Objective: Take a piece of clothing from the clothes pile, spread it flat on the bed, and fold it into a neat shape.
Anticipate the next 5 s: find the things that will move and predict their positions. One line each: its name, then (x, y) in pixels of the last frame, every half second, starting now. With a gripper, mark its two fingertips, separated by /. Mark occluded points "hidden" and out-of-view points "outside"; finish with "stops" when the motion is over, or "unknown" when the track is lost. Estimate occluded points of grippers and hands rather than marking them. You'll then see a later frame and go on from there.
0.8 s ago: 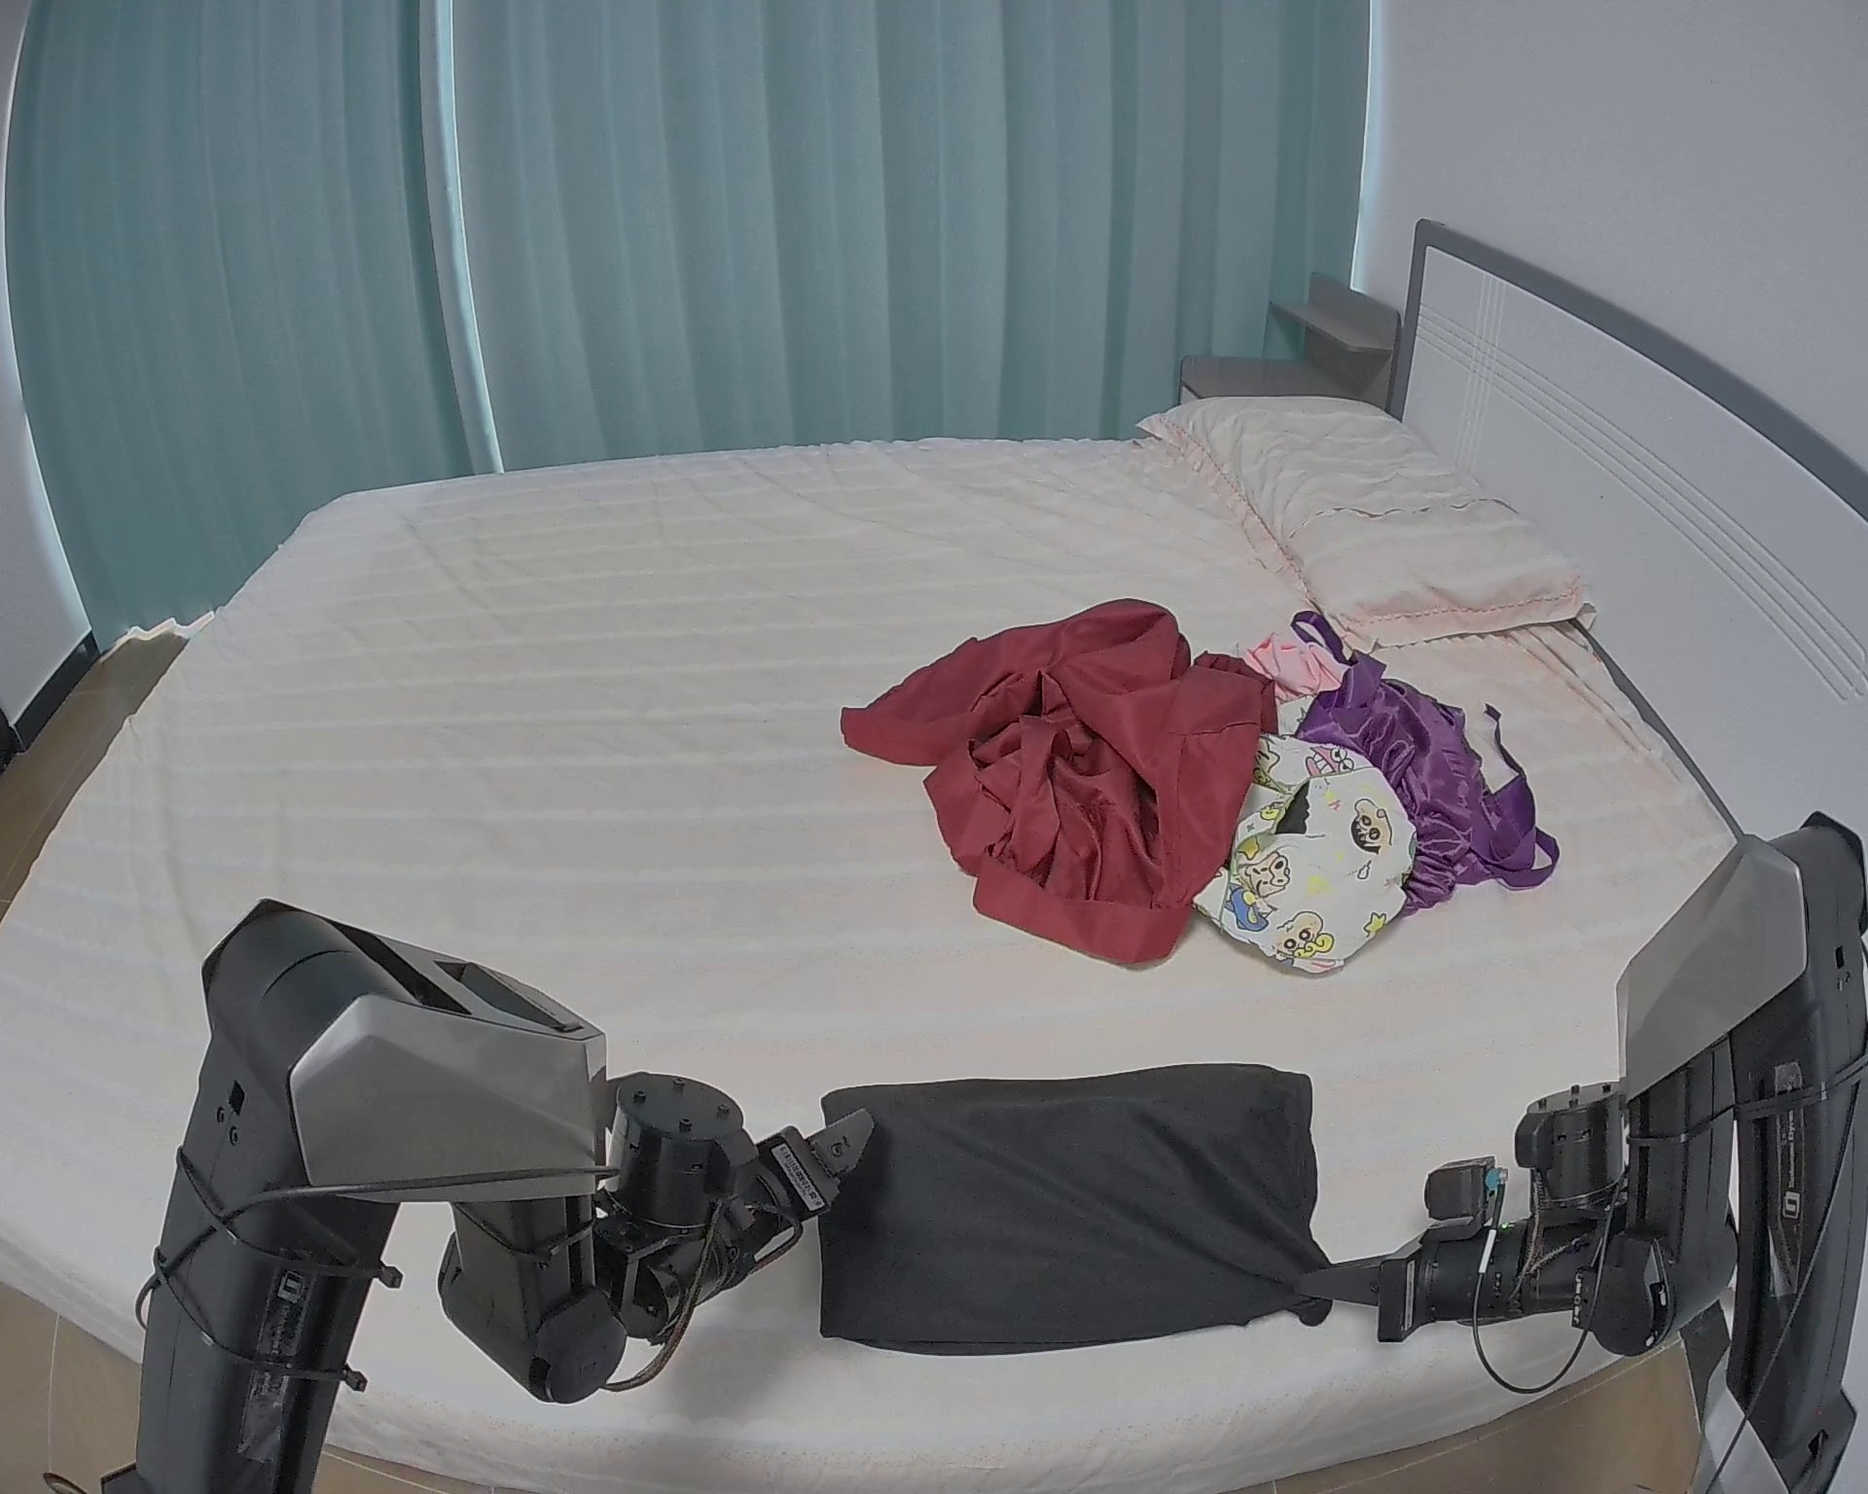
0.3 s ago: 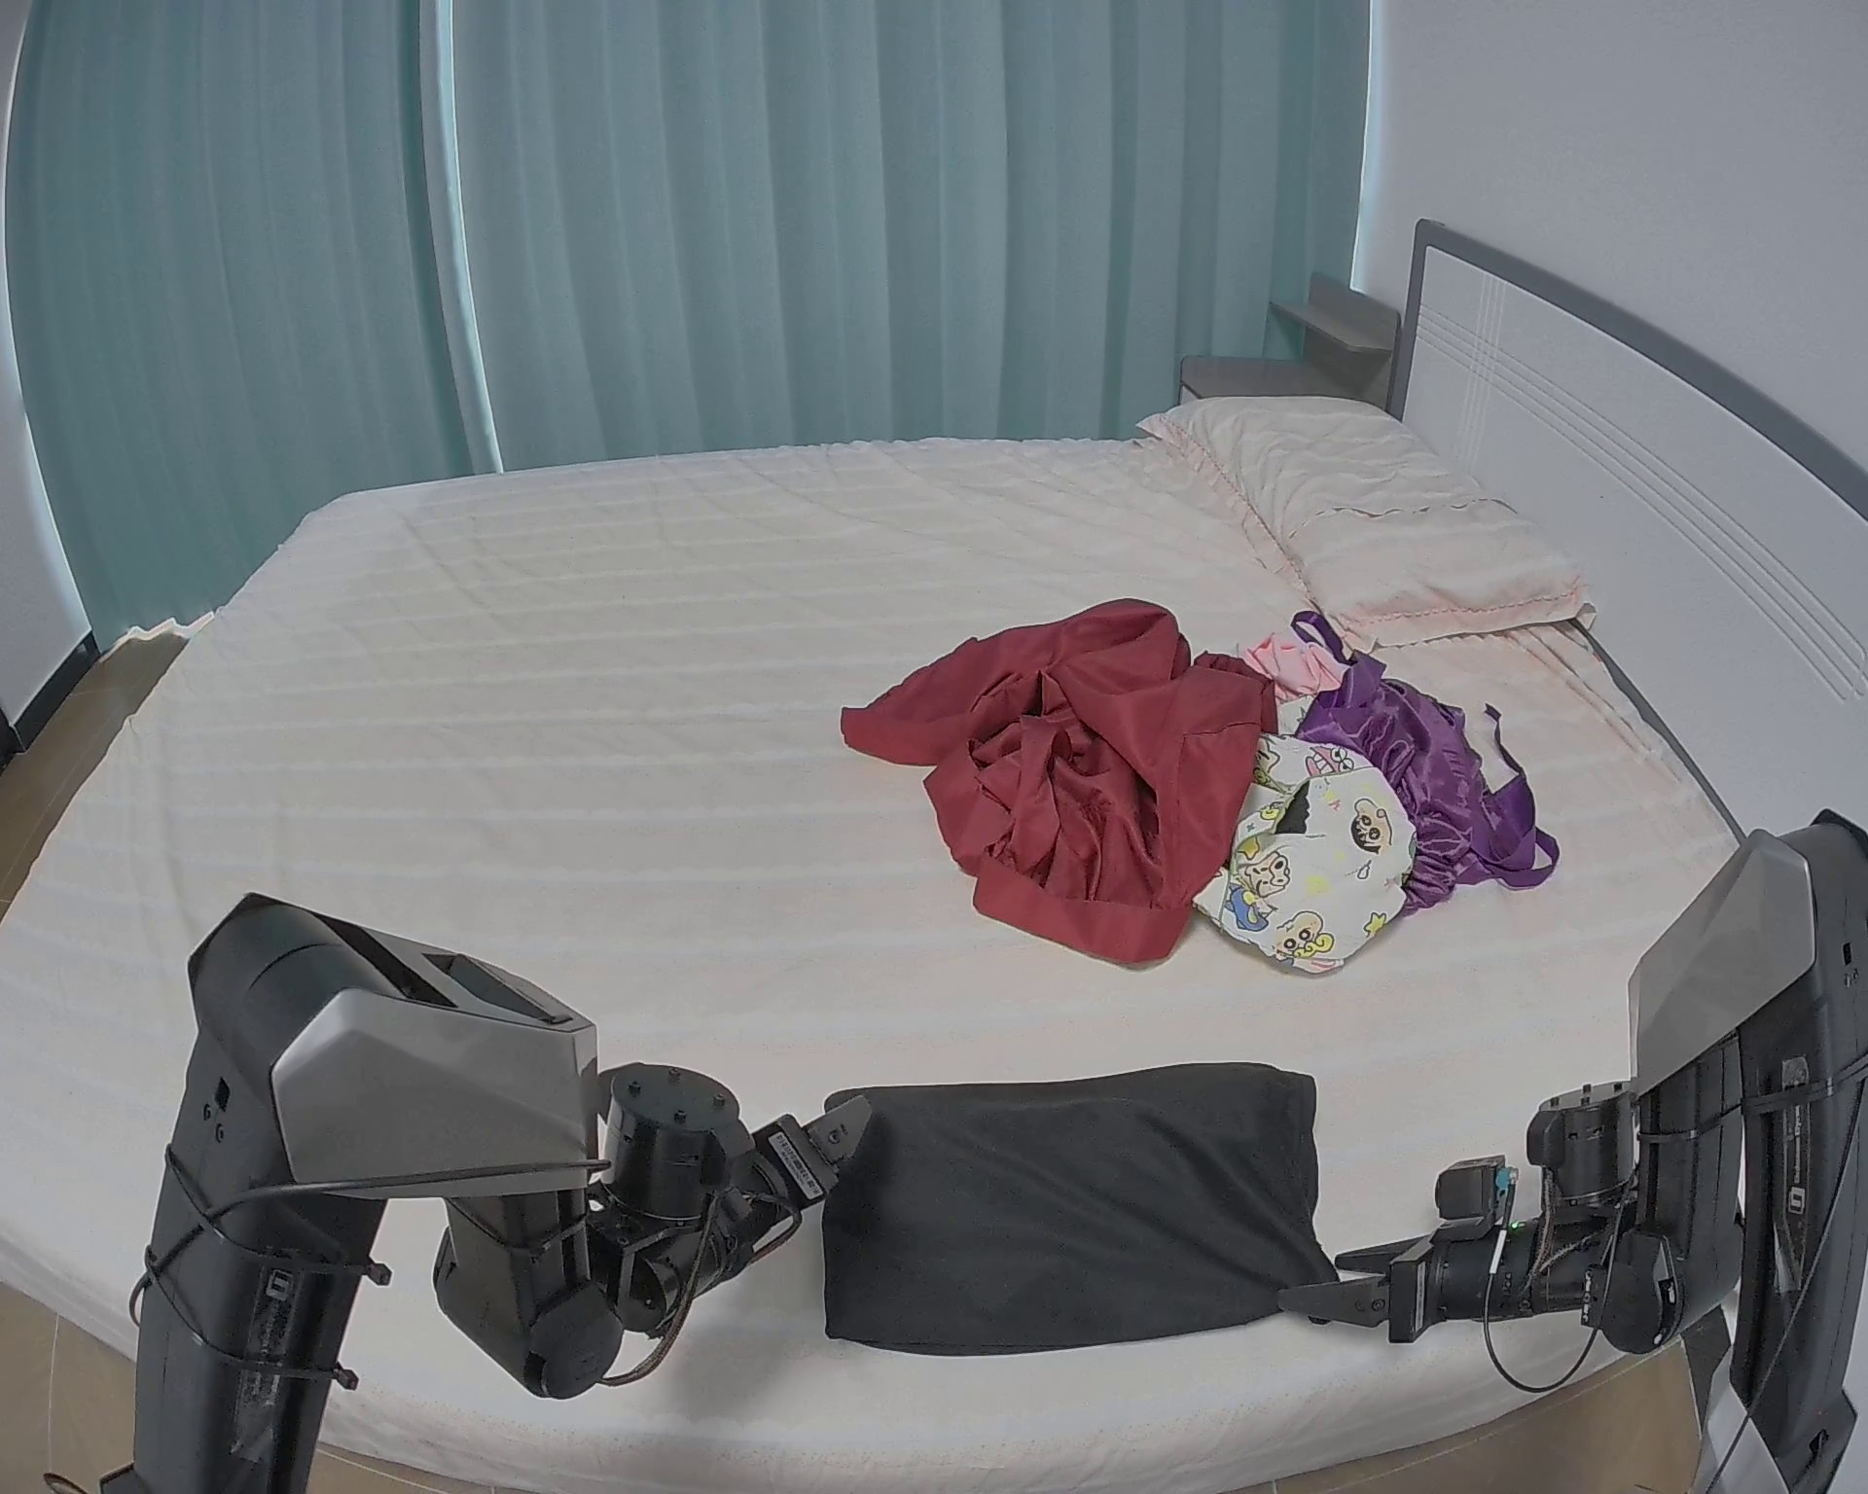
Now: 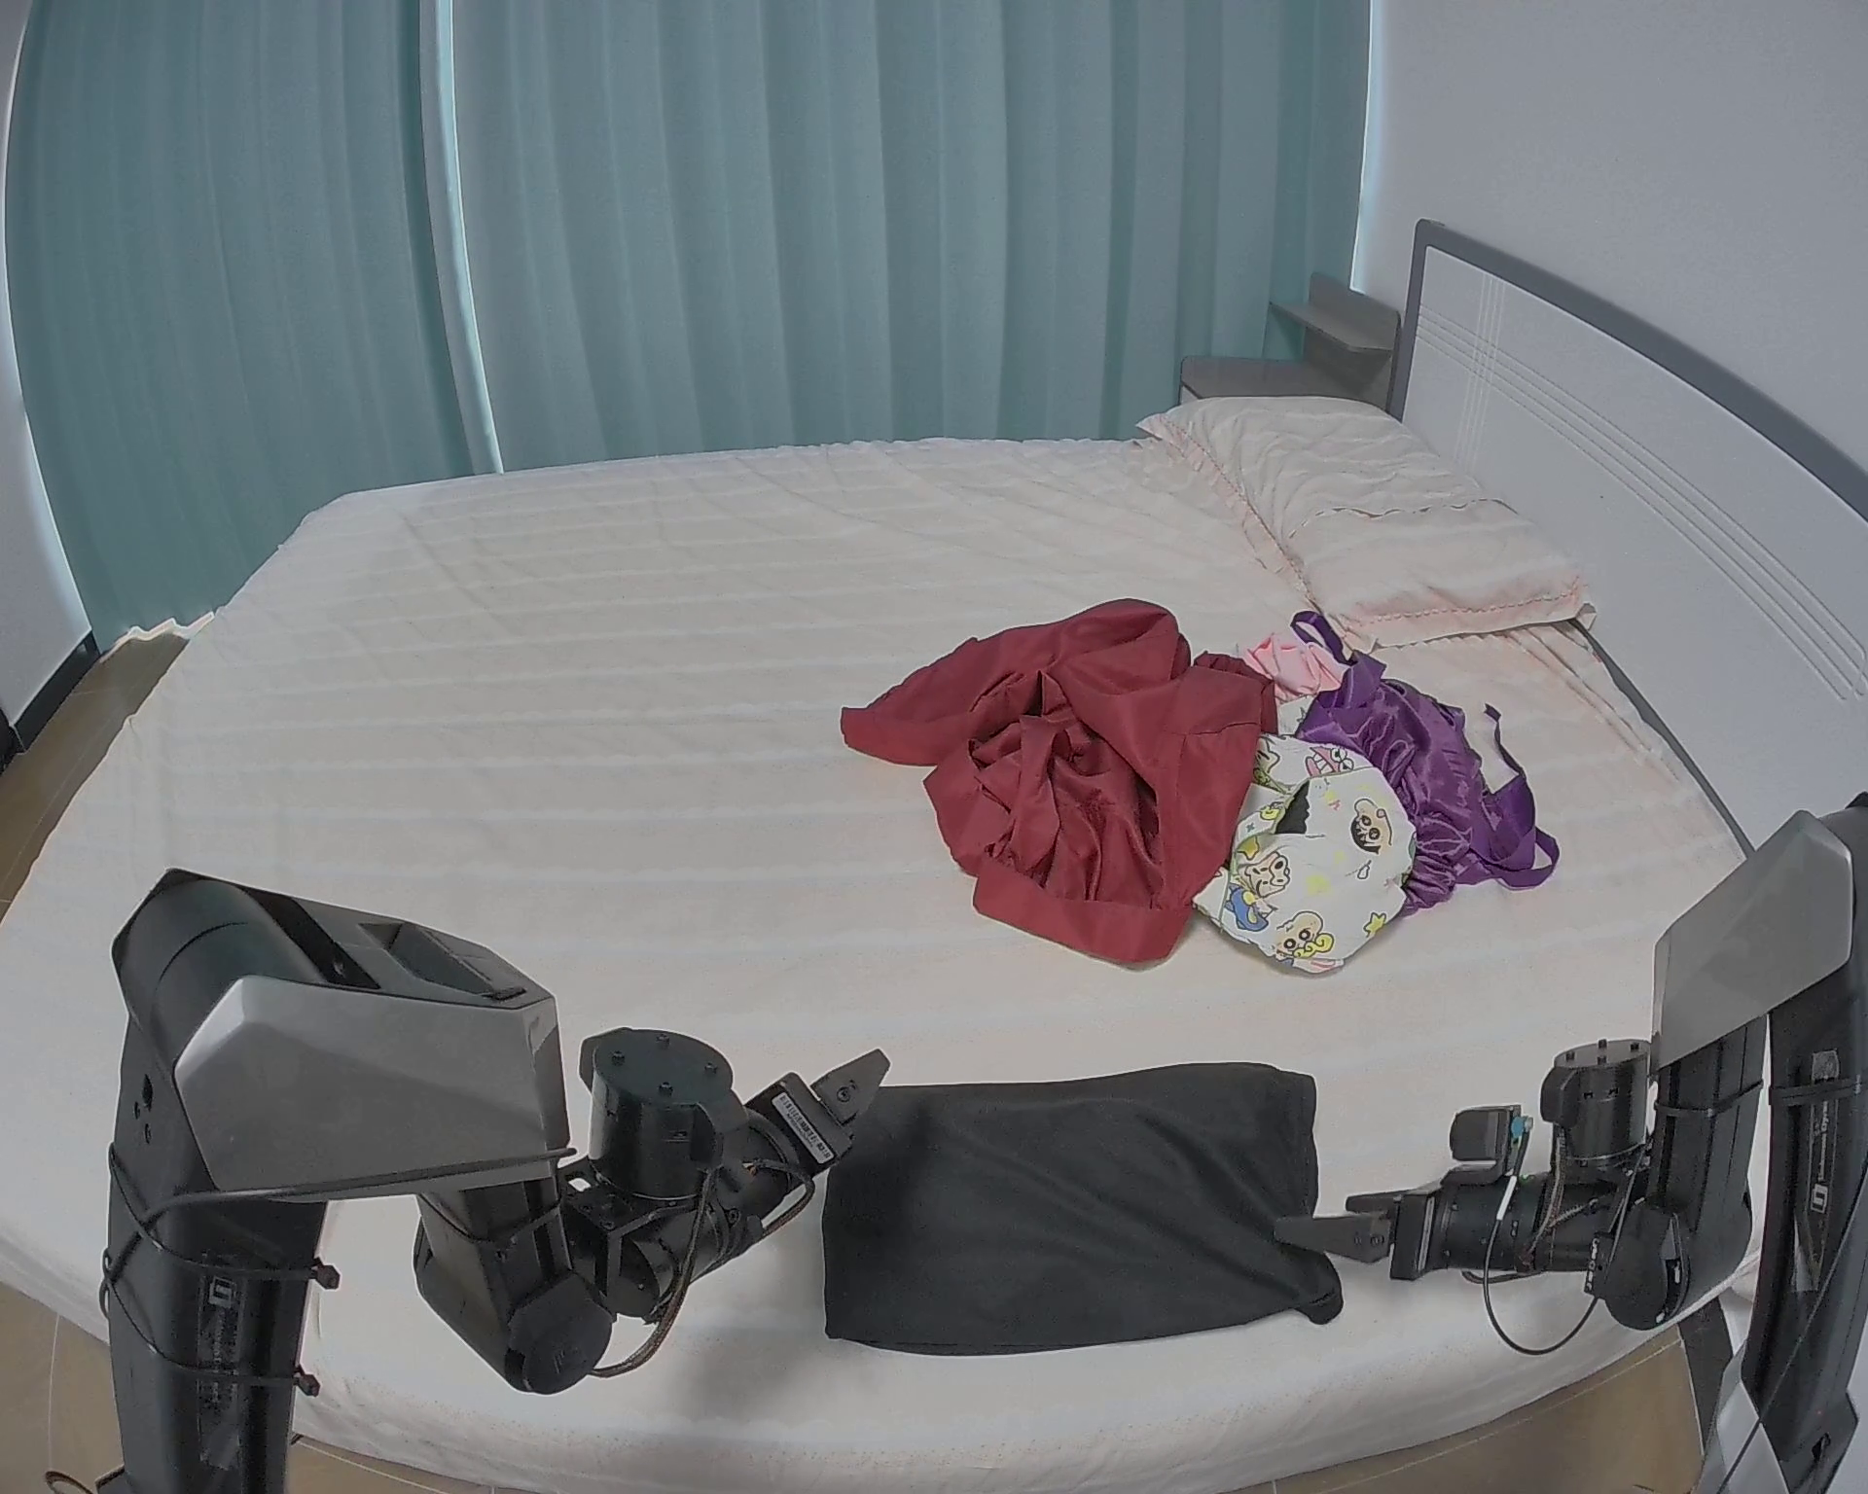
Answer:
robot's left gripper: (773, 1128)/(875, 1060) (846, 1152)/(958, 1090) (857, 1171)/(970, 1112) (857, 1180)/(970, 1123) (857, 1183)/(969, 1127) (841, 1151)/(953, 1091) (741, 948)/(884, 896) (502, 755)/(650, 662) (194, 803)/(322, 701) outside/(70, 920) outside
robot's right gripper: (1281, 1225)/(1351, 1203) (1255, 1053)/(1328, 1070) (1283, 1054)/(1288, 1056) (1304, 1039)/(1308, 1041) (1312, 1033)/(1319, 1036) (1296, 981)/(1366, 1013) (1369, 839)/(1447, 882) (1552, 724)/(1624, 780) (1729, 945)/(1781, 965) (1750, 1251)/(1821, 1198) (1756, 1267)/(1851, 1203)

